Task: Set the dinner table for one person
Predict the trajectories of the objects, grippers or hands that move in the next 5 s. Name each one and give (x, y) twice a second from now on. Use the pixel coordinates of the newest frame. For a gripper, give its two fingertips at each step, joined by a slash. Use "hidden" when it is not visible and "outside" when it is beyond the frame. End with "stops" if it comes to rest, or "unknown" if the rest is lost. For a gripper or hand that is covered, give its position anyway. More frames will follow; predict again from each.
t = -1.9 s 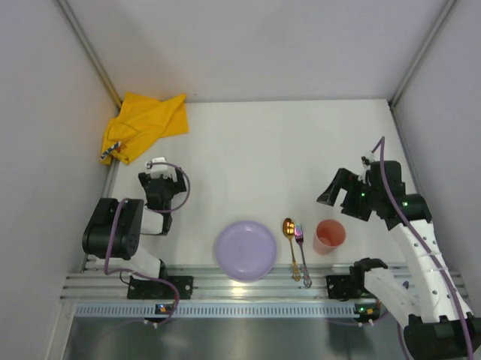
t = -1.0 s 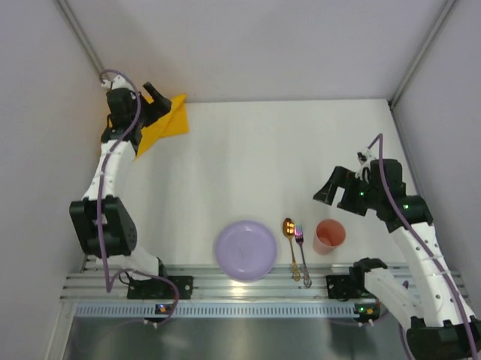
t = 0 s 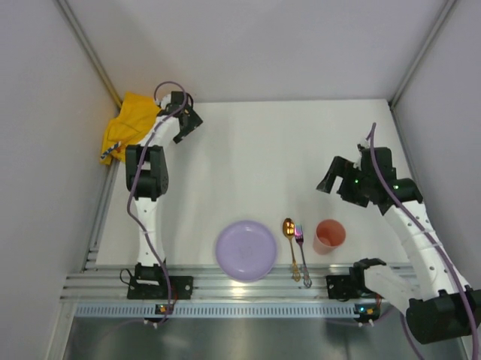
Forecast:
yellow cloth placemat: (143, 126) (143, 126) (142, 126) (158, 131) (237, 136) (258, 137) stops
robot's left gripper: (181, 138)/(196, 125) (177, 133)/(190, 121) (181, 126)/(181, 125) (198, 125)/(198, 125) (288, 123)/(306, 110) (203, 118)/(224, 105) (201, 158)/(222, 149) (207, 159)/(223, 152) (222, 156)/(222, 156) (194, 115)/(194, 115) (195, 143)/(196, 142)
robot's right gripper: (319, 187)/(343, 197) (315, 176)/(339, 187) (313, 172)/(337, 183) (312, 177)/(335, 187) (312, 184)/(336, 192) (306, 143)/(325, 157) (307, 127)/(322, 142) (303, 127)/(316, 139) (300, 140)/(300, 140) (337, 119)/(339, 120) (315, 133)/(332, 148)

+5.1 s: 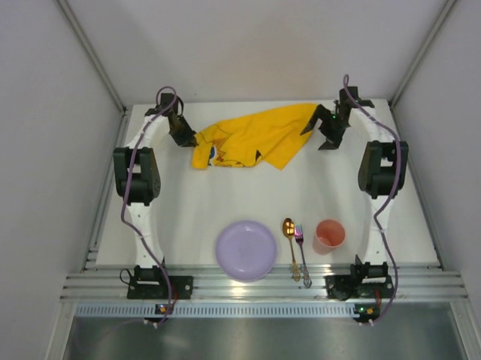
yellow cloth placemat: (256, 138) (256, 139) (256, 139) (256, 138) (249, 131) (237, 139) (235, 145) (235, 146) stops
robot's left gripper: (196, 145)/(197, 145) (199, 154)/(199, 154) (199, 154)/(199, 154) (200, 154)/(200, 154) (197, 108)/(198, 107) (183, 135)/(183, 135) (219, 176)/(219, 176) (222, 179)/(222, 179) (224, 183)/(224, 183) stops
robot's right gripper: (300, 135)/(317, 149) (277, 150)/(296, 159) (277, 160)/(291, 164) (280, 164)/(281, 164) (298, 107)/(298, 107) (319, 127)/(335, 139) (248, 128)/(264, 138) (249, 136)/(265, 143) (267, 146)/(272, 146) (266, 147)/(272, 148) (249, 156)/(260, 156)

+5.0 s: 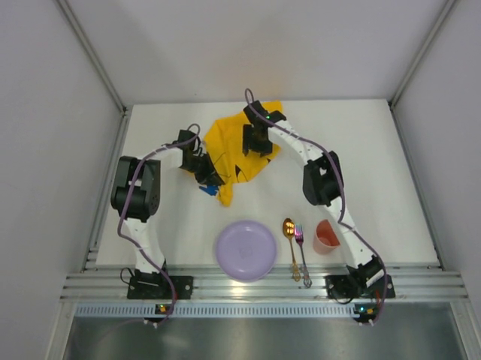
yellow cloth placemat: (236, 148) (238, 148) (247, 126) (261, 116) (259, 174) (261, 175) (262, 175) (262, 175) (262, 175) (259, 173) (258, 173)
purple plate: (246, 250) (246, 250) (246, 250) (246, 250) (246, 250) (246, 250) (246, 250) (258, 242) (270, 183) (259, 169) (256, 167)
robot's left gripper: (224, 184)/(224, 184) (222, 185)/(222, 185) (223, 133)/(223, 133) (191, 108)/(191, 108) (197, 196)/(197, 196) (181, 190)/(200, 176) (207, 226)/(224, 220) (230, 241)/(231, 241) (241, 188)/(241, 188) (233, 174)/(233, 174) (232, 174)/(232, 174)
robot's right gripper: (247, 155)/(260, 156) (261, 156)/(261, 156) (282, 107)/(282, 107) (329, 111)/(330, 111) (317, 198)/(317, 198) (309, 171)/(333, 180) (325, 186)/(352, 195) (327, 202)/(354, 211) (332, 206)/(361, 215) (338, 214)/(356, 220) (342, 219)/(357, 224)

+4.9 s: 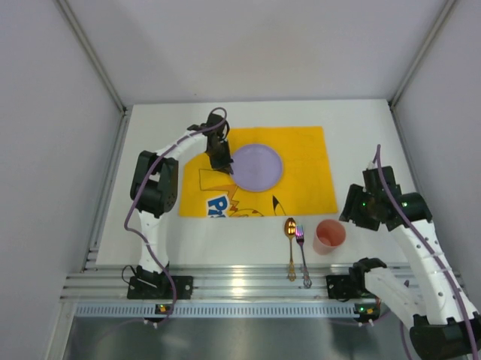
pink cup: (329, 236) (329, 236) (329, 200) (312, 152) (306, 130) stops
gold spoon: (291, 247) (291, 247) (291, 247) (291, 247) (291, 247) (291, 247) (291, 247) (291, 247) (292, 241) (294, 206) (294, 179)
robot's left gripper: (231, 173)/(231, 173) (229, 176)/(235, 174) (221, 175)/(241, 169) (219, 165)/(240, 162) (218, 176)/(239, 173) (253, 196)/(271, 201) (274, 234)/(290, 243) (289, 245)/(298, 248) (292, 244)/(292, 244) (292, 211)/(292, 211) (294, 176)/(294, 176)
robot's right gripper: (342, 218)/(357, 223) (339, 231)/(350, 235) (345, 202)/(345, 203) (323, 136)/(323, 136) (309, 128)/(330, 134) (318, 109)/(345, 118) (333, 155)/(361, 166) (328, 173)/(356, 181) (327, 180)/(357, 186) (340, 160)/(371, 168) (347, 159)/(379, 168)

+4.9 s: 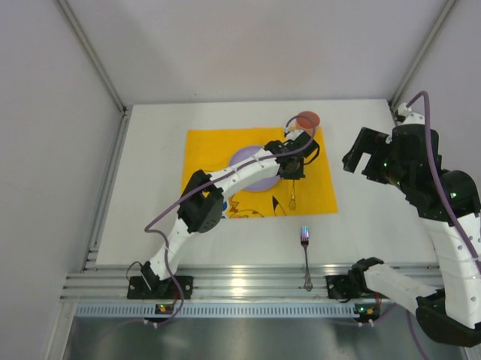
gold spoon: (294, 181) (296, 171) stops
iridescent fork: (306, 257) (306, 257) (306, 257) (306, 257) (307, 257) (290, 241) (232, 186) (210, 162) (213, 163) stops
robot's left gripper: (294, 177)/(294, 177) (293, 166)/(305, 166) (291, 181)/(302, 182) (303, 250)/(314, 256) (305, 259)/(307, 260) (291, 248)/(291, 248) (213, 160)/(213, 160) (211, 163)/(211, 163) (207, 161)/(214, 161) (198, 142)/(222, 140) (173, 167)/(199, 164)
robot's right gripper: (346, 158)/(379, 167) (348, 163)/(381, 172) (345, 170)/(377, 179) (349, 175)/(381, 185) (355, 187)/(387, 197) (354, 191)/(386, 201) (342, 185)/(373, 195) (330, 171)/(360, 179) (326, 165)/(355, 174) (328, 130)/(359, 138) (320, 179)/(346, 183)

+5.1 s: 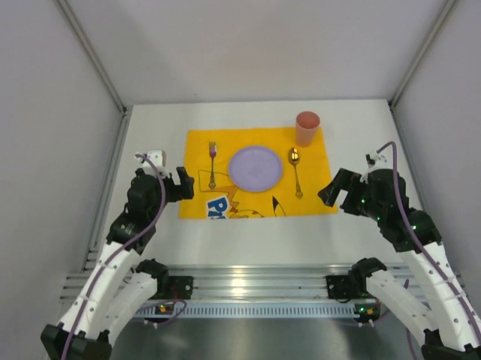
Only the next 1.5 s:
robot's left gripper: (167, 179)/(193, 178) (157, 182)/(184, 181) (154, 187)/(181, 184) (161, 183)/(185, 182)
robot's right gripper: (320, 192)/(345, 198) (316, 192)/(339, 201) (321, 192)/(344, 199) (331, 194)/(355, 200)

